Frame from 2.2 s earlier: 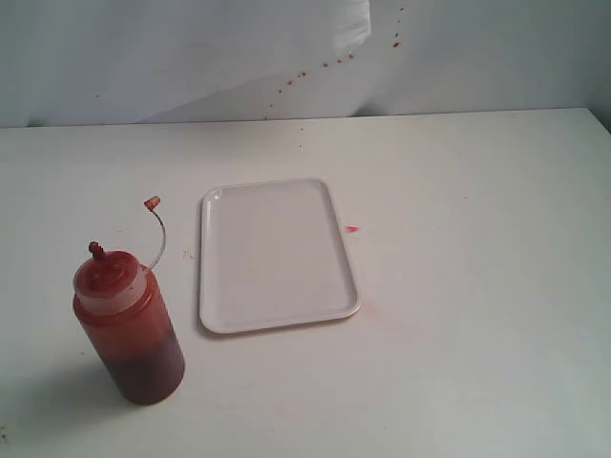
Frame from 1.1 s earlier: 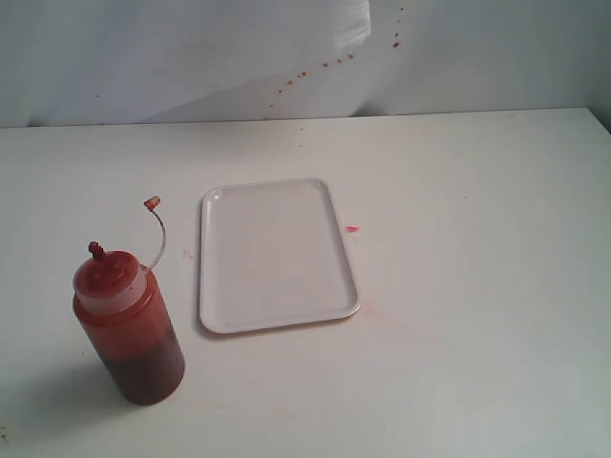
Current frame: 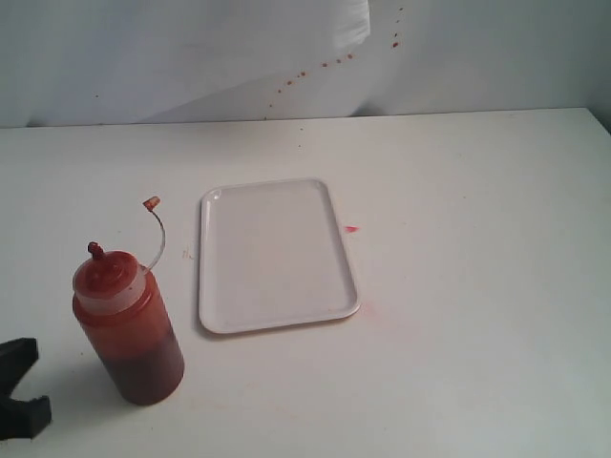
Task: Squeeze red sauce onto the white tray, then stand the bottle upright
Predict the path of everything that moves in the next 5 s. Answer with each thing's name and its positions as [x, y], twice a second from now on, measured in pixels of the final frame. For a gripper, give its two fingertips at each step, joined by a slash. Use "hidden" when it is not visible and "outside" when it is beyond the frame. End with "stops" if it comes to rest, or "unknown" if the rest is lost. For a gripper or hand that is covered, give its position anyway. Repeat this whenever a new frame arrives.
red sauce squeeze bottle: [129, 328] [129, 328] [129, 328] [129, 328] [133, 324] [136, 322] [136, 324] [143, 319] [147, 317] [133, 280] [107, 216]
robot's left gripper: [24, 345]/[24, 345] [107, 380]/[108, 381] [61, 355]/[139, 394] [57, 357]/[135, 399] [99, 369]/[163, 421] [120, 334]/[181, 389] [120, 319]/[182, 374] [137, 320]/[196, 370] [149, 324]/[189, 364] [145, 320]/[186, 360] [96, 261]/[145, 304]

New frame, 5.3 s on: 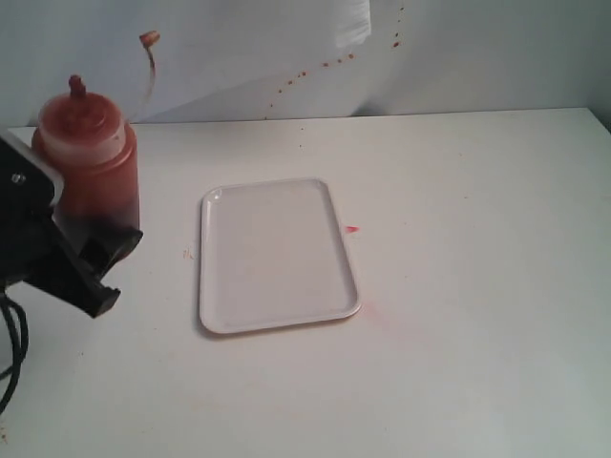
red sauce squeeze bottle: [92, 178] [111, 158] [131, 138] [146, 123] [182, 111] [198, 118] [229, 140] [235, 150] [223, 146] [211, 143] [199, 139]
robot's left gripper: [85, 192]/[138, 236] [110, 114]/[155, 164] [98, 80]/[117, 148] [97, 87]/[92, 155] [140, 32]/[105, 93] [167, 52]/[127, 105] [216, 69]/[171, 118] [212, 81]/[165, 129] [209, 80]/[163, 129] [187, 79]/[140, 127] [174, 67]/[128, 118]
robot's right gripper: outside outside [488, 91]/[513, 83] [330, 129]/[393, 67] [293, 160]/[343, 104] [302, 111]/[352, 65] [261, 199]/[308, 129] [229, 189]/[282, 124] [200, 178]/[255, 114] [182, 186]/[234, 123] [173, 187]/[224, 122]

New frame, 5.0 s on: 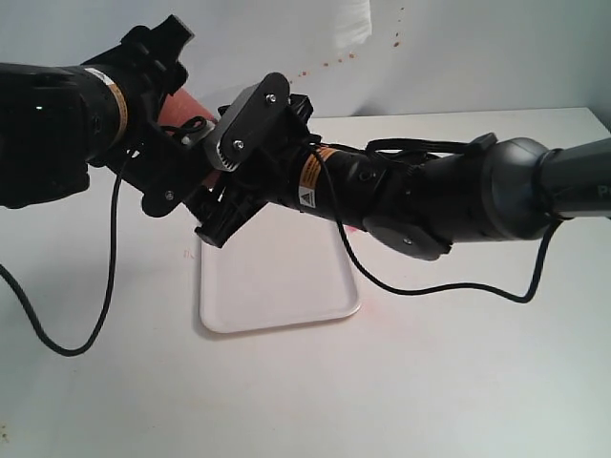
red sauce squeeze bottle: [199, 139] [222, 137] [233, 139] [232, 138] [230, 134] [227, 130] [226, 128] [227, 131] [232, 135] stops
robot's left gripper: [174, 67]/[128, 118] [208, 62]/[164, 116] [202, 62]/[158, 117] [208, 60]/[164, 114] [207, 56]/[162, 110] [205, 54]/[161, 109] [202, 50]/[158, 105] [204, 51]/[161, 107] [211, 56]/[163, 107] [219, 54]/[168, 101] [224, 52]/[171, 97]
robot's right gripper: [173, 187]/[224, 122] [240, 188]/[275, 139] [204, 174]/[228, 125] [199, 180]/[218, 139] [197, 178]/[214, 135] [187, 187]/[213, 127] [190, 164]/[208, 121] [194, 169]/[211, 125] [199, 175]/[214, 129] stops

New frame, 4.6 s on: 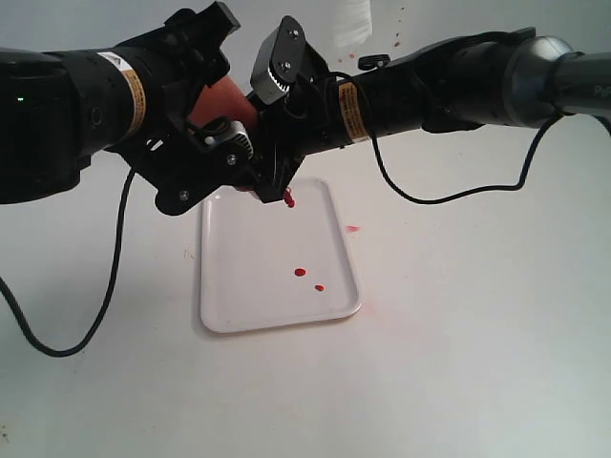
robot's right gripper: [198, 175]/[215, 128] [199, 174]/[215, 130] [199, 174]/[215, 130] [199, 174]/[215, 130] [199, 174]/[215, 130] [199, 174]/[215, 130] [194, 183]/[222, 118] [200, 150]/[223, 108] [202, 148]/[224, 108] [203, 149]/[225, 106] [202, 152]/[230, 105]

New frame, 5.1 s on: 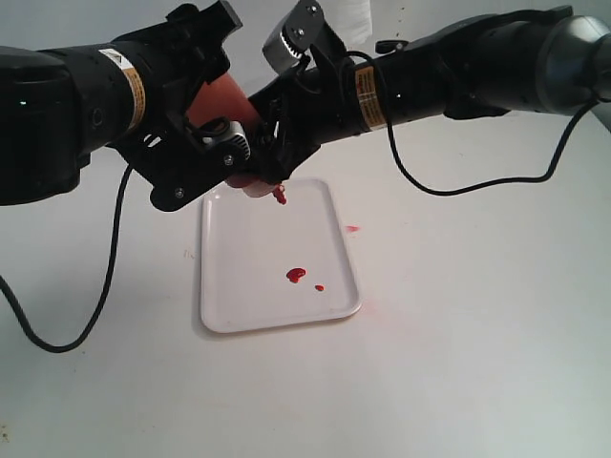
red sauce squeeze bottle: [233, 133] [233, 133] [233, 133] [234, 134] [235, 144] [235, 156] [235, 157] [235, 157] [239, 154] [240, 153] [233, 157]
robot's left gripper: [218, 47]/[164, 91] [218, 46]/[164, 90] [218, 47]/[164, 91] [218, 47]/[165, 93] [203, 73]/[166, 133] [190, 98]/[169, 165] [190, 100]/[172, 168] [193, 100]/[173, 168] [193, 100]/[173, 168] [205, 104]/[190, 174] [194, 109]/[179, 178]
robot's right gripper: [206, 160]/[234, 115] [218, 170]/[240, 128] [212, 182]/[242, 121] [213, 164]/[234, 125] [219, 177]/[237, 135] [222, 184]/[238, 140] [222, 184]/[238, 140] [222, 185]/[238, 141] [222, 185]/[239, 140] [216, 154]/[245, 95] [252, 131]/[280, 82]

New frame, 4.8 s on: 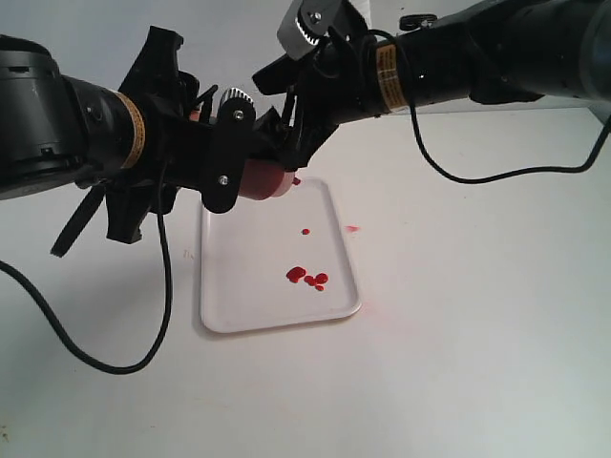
red sauce squeeze bottle: [234, 157] [229, 146] [220, 118] [208, 87] [199, 81] [192, 81] [195, 76] [216, 68] [231, 64] [239, 61] [199, 85]
robot's left gripper: [196, 108]/[182, 177] [192, 107]/[180, 177] [169, 58]/[172, 137] [160, 33]/[181, 116] [168, 30]/[195, 113] [172, 29]/[198, 112] [197, 18]/[224, 103] [228, 5]/[256, 93] [243, 0]/[275, 89] outside/[286, 84] outside/[240, 72]
robot's right gripper: [224, 143]/[255, 86] [283, 124]/[299, 87] [306, 168]/[320, 154] [297, 144]/[314, 154] [245, 153]/[263, 159] [247, 214]/[257, 172] [247, 146]/[276, 82] [220, 137]/[256, 73] [202, 120]/[246, 59] [207, 110]/[249, 59] [204, 113]/[243, 59]

